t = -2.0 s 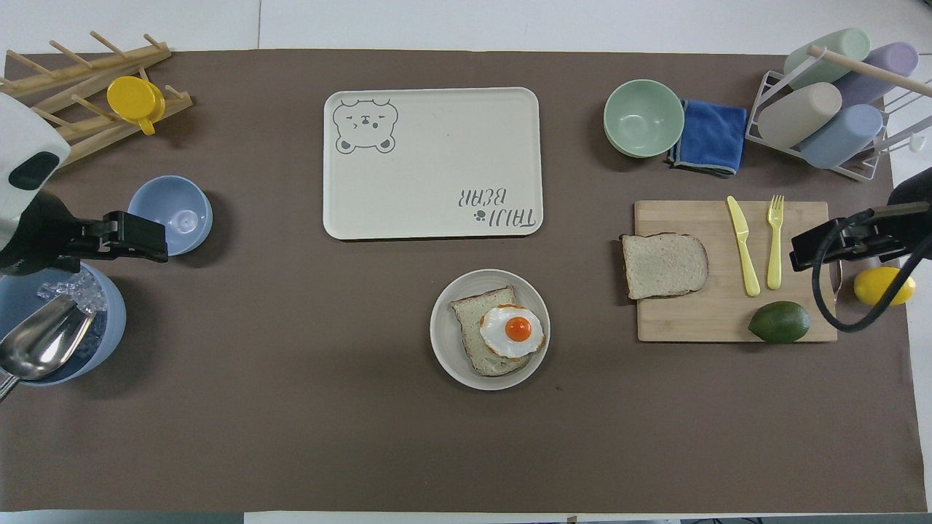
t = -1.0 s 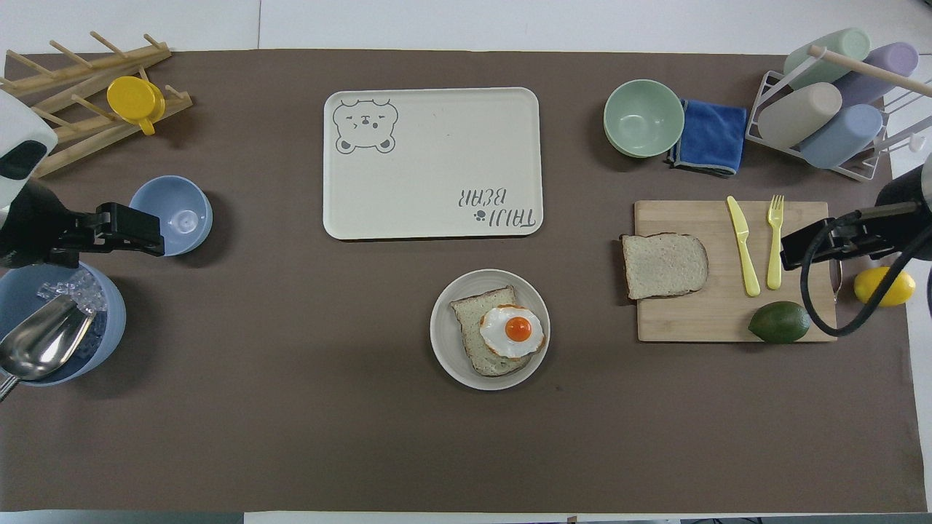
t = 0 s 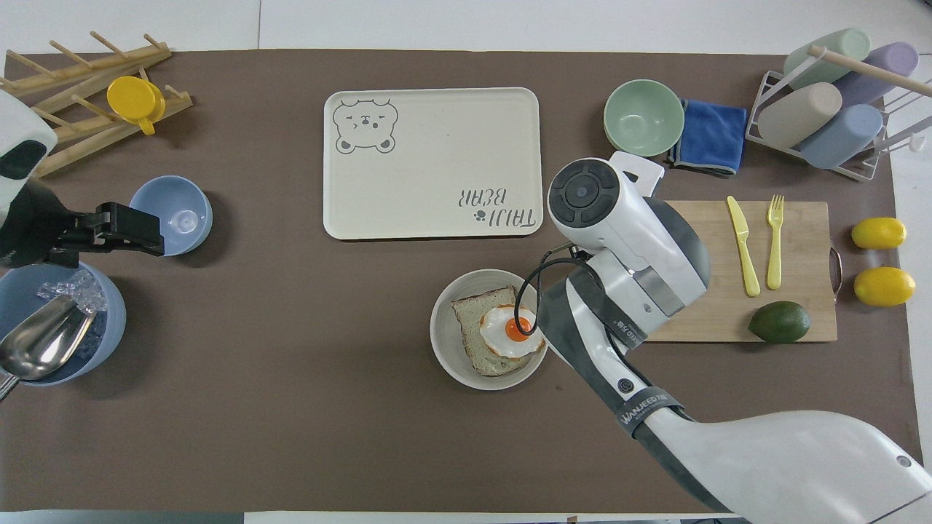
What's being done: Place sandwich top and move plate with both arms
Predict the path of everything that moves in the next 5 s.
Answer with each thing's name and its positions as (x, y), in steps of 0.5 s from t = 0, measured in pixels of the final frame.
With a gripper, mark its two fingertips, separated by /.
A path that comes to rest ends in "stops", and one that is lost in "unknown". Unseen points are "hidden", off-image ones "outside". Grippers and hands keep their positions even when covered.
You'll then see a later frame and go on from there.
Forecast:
plain bread slice: hidden (664, 265) (664, 265) (659, 266) (584, 282) (528, 309) (505, 317) (492, 323) stops
robot's left gripper: (156, 245)/(74, 257) (156, 245)/(75, 257) (157, 245)/(75, 257) (157, 245)/(75, 257) (157, 245)/(75, 257) (157, 245)/(75, 257) (159, 246)/(78, 259) (160, 247)/(78, 259) (163, 242)/(83, 254) (213, 244)/(143, 257) (358, 292)/(299, 299)
robot's right gripper: (652, 234)/(599, 253) (652, 250)/(599, 259) (660, 259)/(608, 266) (648, 272)/(624, 276) (579, 290)/(575, 291) (493, 330)/(488, 331) (480, 332)/(475, 333) (464, 341)/(457, 343) (495, 317)/(446, 323) (640, 258)/(566, 266) (801, 259)/(717, 268)

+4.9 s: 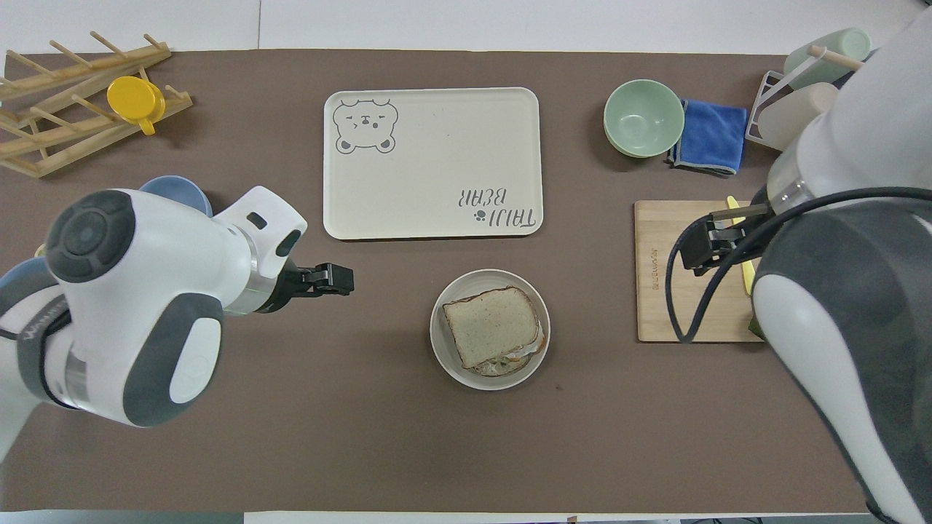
plain bread slice: (491, 326) (491, 326) (491, 326) (491, 326) (492, 330) (492, 326) (482, 294) (455, 230) (445, 182) (447, 171) (446, 168)
round white plate: (489, 329) (489, 329) (489, 329) (489, 329) (491, 331) (491, 329) (481, 300) (456, 237) (446, 189) (449, 177) (448, 174)
egg-topped bread slice: (491, 330) (491, 330) (491, 330) (491, 330) (492, 334) (492, 331) (482, 301) (457, 238) (448, 189) (450, 177) (450, 174)
fried egg: (511, 330) (511, 330) (511, 330) (511, 330) (512, 336) (513, 332) (504, 303) (481, 239) (469, 188) (470, 176) (470, 172)
robot's left gripper: (342, 284)/(283, 293) (426, 324)/(373, 330) (444, 332)/(400, 339) (443, 338)/(414, 342) (438, 338)/(436, 338) (438, 335)/(436, 335) (425, 309)/(423, 309) (392, 248)/(389, 249) (391, 203)/(390, 204) (397, 193)/(395, 194) (396, 188)/(394, 189)
robot's right gripper: (780, 257)/(698, 266) (853, 257)/(766, 263) (874, 285)/(787, 287) (868, 273)/(782, 275) (867, 272)/(783, 273) (865, 270)/(781, 271) (883, 259)/(799, 257) (897, 250)/(813, 245) stops

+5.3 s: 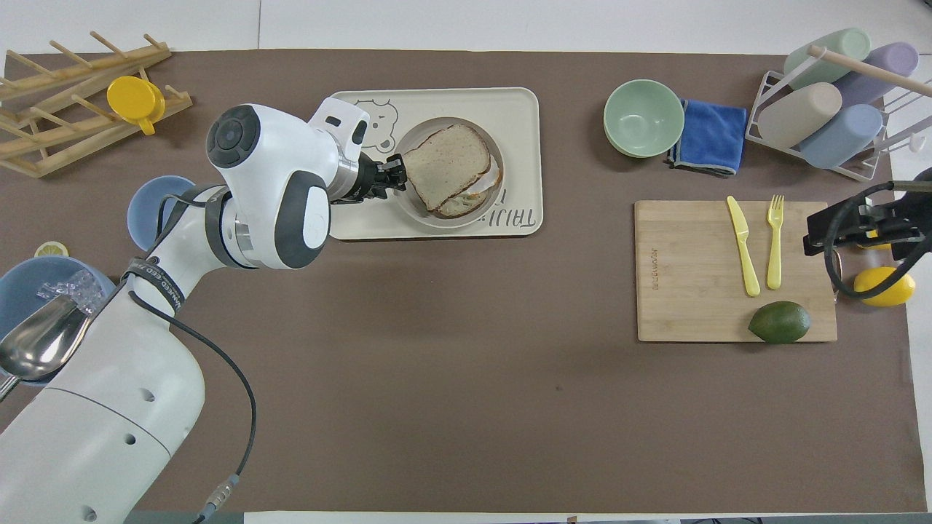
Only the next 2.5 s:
robot's left gripper: (400, 182)/(385, 189) (385, 161)/(340, 181) (288, 162)/(232, 180) (216, 209)/(145, 220) (203, 264)/(128, 274) (190, 241)/(114, 252)

